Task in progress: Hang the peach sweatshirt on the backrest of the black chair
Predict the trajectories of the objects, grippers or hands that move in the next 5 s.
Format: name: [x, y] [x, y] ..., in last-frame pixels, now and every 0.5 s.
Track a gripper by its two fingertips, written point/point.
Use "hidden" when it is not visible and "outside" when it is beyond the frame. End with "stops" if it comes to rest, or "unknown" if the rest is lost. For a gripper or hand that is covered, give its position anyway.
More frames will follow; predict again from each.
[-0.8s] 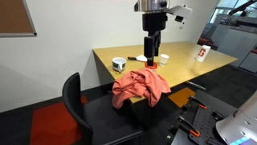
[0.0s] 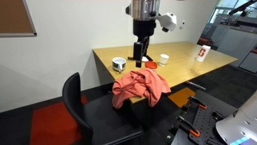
peach sweatshirt: [140, 86] [140, 86] [140, 86] [140, 86] [140, 86] [140, 86] [140, 86] [140, 86] [140, 86] [138, 87] [129, 91]
gripper: [142, 57]/[138, 66] [125, 60]/[120, 70] [121, 64]/[116, 73] [121, 68]/[118, 78] [120, 75]/[118, 87] [119, 77]/[117, 89] [121, 78]/[120, 89] [123, 80]/[121, 89] [122, 84]/[121, 87] [118, 83]/[117, 84] [108, 78]/[107, 80]

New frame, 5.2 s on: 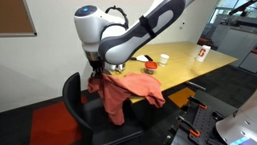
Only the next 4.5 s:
peach sweatshirt: [124, 92] [112, 94] [102, 98] [76, 99] [66, 93] [66, 94] [61, 90] [56, 88] [51, 85] [63, 99]
gripper: [101, 76]/[101, 78] [85, 69]/[84, 71] [65, 66]/[63, 68] [44, 65]/[42, 66] [30, 60]/[28, 62] [30, 61]/[28, 63] [20, 53]/[18, 55] outside outside [7, 51]/outside

